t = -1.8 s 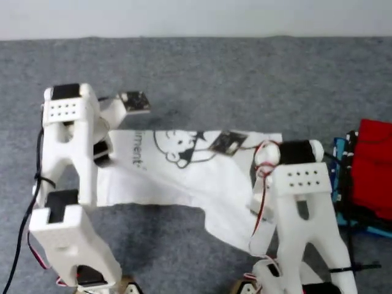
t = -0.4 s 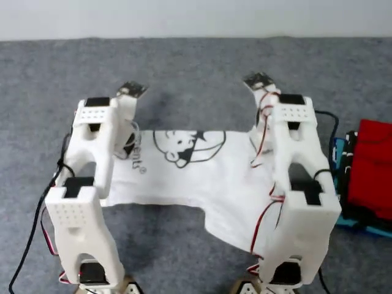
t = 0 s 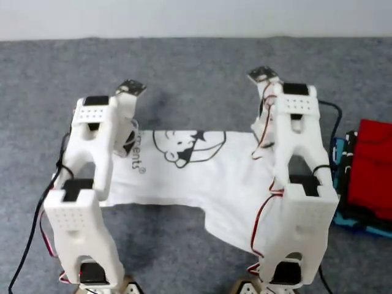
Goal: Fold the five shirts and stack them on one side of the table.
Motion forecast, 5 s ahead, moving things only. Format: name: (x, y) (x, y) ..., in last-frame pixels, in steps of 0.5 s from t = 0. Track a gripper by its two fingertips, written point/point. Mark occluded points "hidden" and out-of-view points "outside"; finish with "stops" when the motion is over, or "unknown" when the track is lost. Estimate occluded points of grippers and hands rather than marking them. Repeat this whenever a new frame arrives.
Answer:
left gripper: (124, 157)/(127, 158) (113, 154)/(116, 156) (113, 185)/(116, 186) (114, 191)/(118, 192) (117, 192)/(121, 193) (116, 189)/(120, 190) (154, 196)/(157, 199) (202, 214)/(203, 218) (218, 211)/(219, 214) (195, 187)/(197, 190) (129, 178)/(133, 180)
right gripper: (264, 148)/(260, 148) (269, 135)/(266, 135) (277, 135)/(274, 134) (280, 169)/(276, 169) (281, 188)/(277, 188) (281, 189)/(277, 188) (305, 196)/(301, 194) (323, 201)/(319, 199) (326, 202)/(322, 200) (323, 203)/(319, 202) (303, 202)/(299, 201)

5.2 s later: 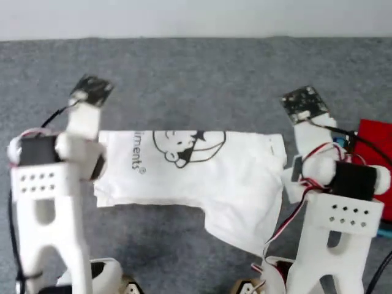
left gripper: (98, 181)/(102, 183) (72, 215)/(77, 216) (67, 223)/(72, 223) stops
right gripper: (291, 200)/(287, 199) (261, 203)/(257, 202) (260, 200)/(256, 199) (266, 195)/(262, 194) (252, 200)/(248, 199) (226, 211)/(221, 210) (212, 216)/(202, 216) (207, 217)/(195, 218) (205, 219)/(195, 220) (204, 221)/(197, 222) (204, 223)/(199, 224)

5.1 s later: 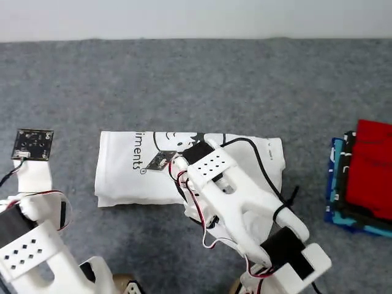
white T-shirt with bear print: (196, 178) (196, 178) (196, 178) (196, 178) (196, 178) (196, 178) (196, 178) (196, 178) (195, 177) (194, 173) (192, 170)
left gripper: (67, 223)/(72, 224) (68, 223)/(72, 224) (69, 220)/(73, 221) (105, 218)/(109, 220) (145, 205)/(149, 208) (191, 214)/(194, 219) (222, 228)/(224, 237) (227, 235)/(229, 251) (229, 231)/(230, 244) (231, 209)/(233, 218) (233, 188)/(235, 192)
right gripper: (203, 224)/(199, 224) (207, 228)/(202, 229) (227, 193)/(221, 193) (272, 195)/(268, 195) (290, 206)/(286, 205) (309, 212)/(306, 211) (323, 216)/(319, 215) stops

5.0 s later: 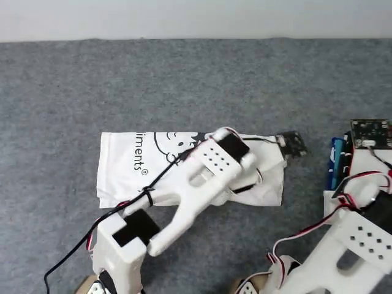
left gripper: (233, 188)/(235, 192) (226, 181)/(228, 184) (218, 173)/(221, 176) (215, 170)/(217, 173) (212, 177)/(214, 179) (198, 176)/(202, 179) (178, 156)/(181, 159) (156, 151)/(159, 153) (118, 153)/(122, 154) (63, 162)/(67, 162) (66, 165)/(75, 166)
right gripper: (325, 218)/(321, 217) (325, 218)/(321, 217) (325, 218)/(321, 217) (313, 212)/(309, 211) (284, 192)/(281, 191) (275, 184)/(272, 184) (270, 184)/(266, 184) (258, 181)/(255, 181) (240, 179)/(236, 179) (211, 190)/(208, 190) (215, 165)/(211, 165)

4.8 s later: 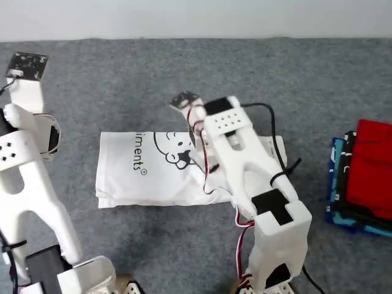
white T-shirt with bear print: (190, 168) (190, 168) (190, 168) (190, 168) (177, 166) (159, 164) (174, 163) (192, 164) (206, 165) stops
left gripper: (62, 163)/(67, 164) (73, 169)/(88, 170) (90, 171)/(110, 172) (105, 171)/(118, 173) (95, 167)/(99, 168) (77, 156)/(81, 157) (122, 146)/(126, 148) (188, 154)/(191, 157) (243, 161)/(246, 164) (231, 156)/(240, 165) (193, 160)/(198, 164)
right gripper: (206, 175)/(202, 175) (228, 151)/(224, 150) (278, 143)/(274, 143) (291, 145)/(287, 144) (308, 147)/(304, 145) (313, 148)/(310, 147) (315, 151)/(312, 150) (322, 156)/(318, 155) (326, 160)/(323, 159) stops

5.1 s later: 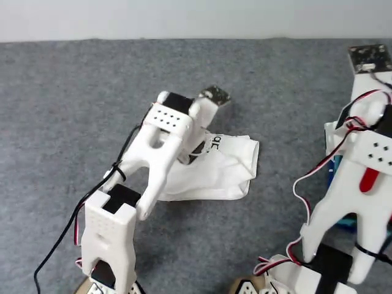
left gripper: (186, 161)/(189, 164) (200, 181)/(203, 184) (206, 187)/(209, 191) (199, 175)/(203, 178) (207, 183)/(211, 186) (216, 190)/(219, 193) (206, 185)/(209, 188) (184, 171)/(188, 173) (111, 169)/(115, 170) (60, 187)/(65, 188) (51, 192)/(55, 193)
right gripper: (326, 160)/(323, 159) (326, 160)/(323, 159) (327, 160)/(323, 159) (327, 160)/(323, 159) (328, 161)/(324, 160) (328, 161)/(324, 160) (326, 161)/(323, 160) (323, 162)/(320, 160) (274, 165)/(270, 164) (245, 158)/(240, 157) (244, 156)/(239, 155)

